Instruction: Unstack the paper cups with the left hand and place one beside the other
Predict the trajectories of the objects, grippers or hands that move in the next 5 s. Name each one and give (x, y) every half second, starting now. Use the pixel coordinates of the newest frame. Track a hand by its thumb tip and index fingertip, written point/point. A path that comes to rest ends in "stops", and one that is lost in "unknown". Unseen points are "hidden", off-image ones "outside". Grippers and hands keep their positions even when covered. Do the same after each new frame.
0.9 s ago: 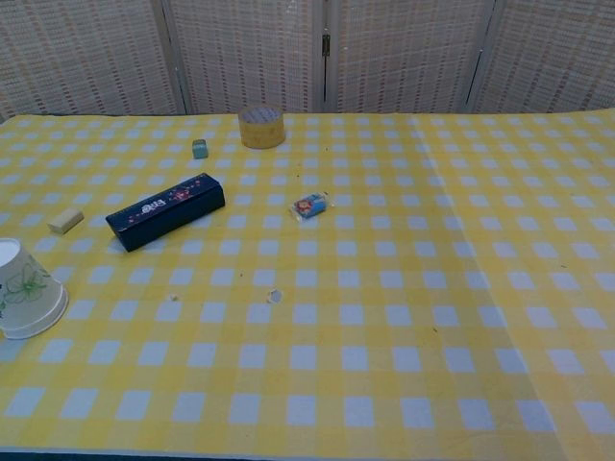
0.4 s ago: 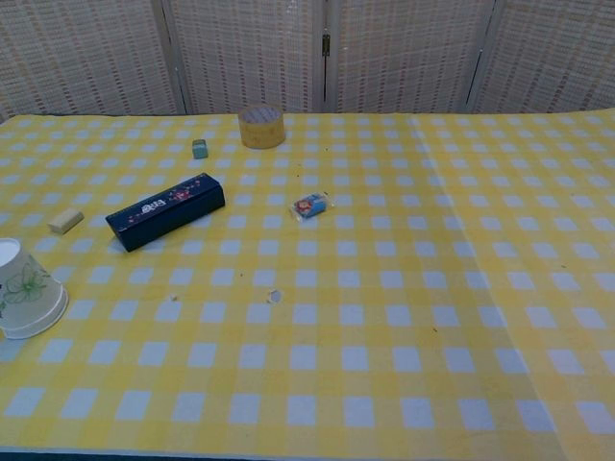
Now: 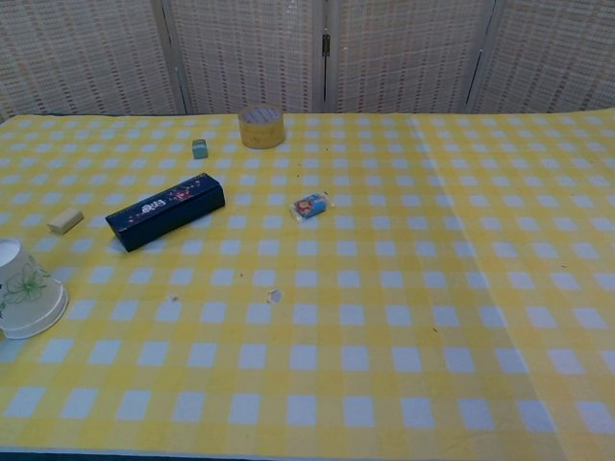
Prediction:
white paper cup with green flower print: (21, 288) (21, 288) (21, 288) (21, 288) (21, 288) (18, 276) (18, 233) (53, 202) (108, 251) (109, 275) (105, 284)
left robot hand: outside (0, 245)/(45, 190) (0, 263)/(41, 217) (0, 276)/(35, 236) (0, 279)/(29, 242) (0, 269)/(24, 233) (2, 226)/(23, 189) (12, 194)/(64, 156) (72, 245)/(124, 211) (80, 272)/(129, 239) (73, 277)/(138, 224)

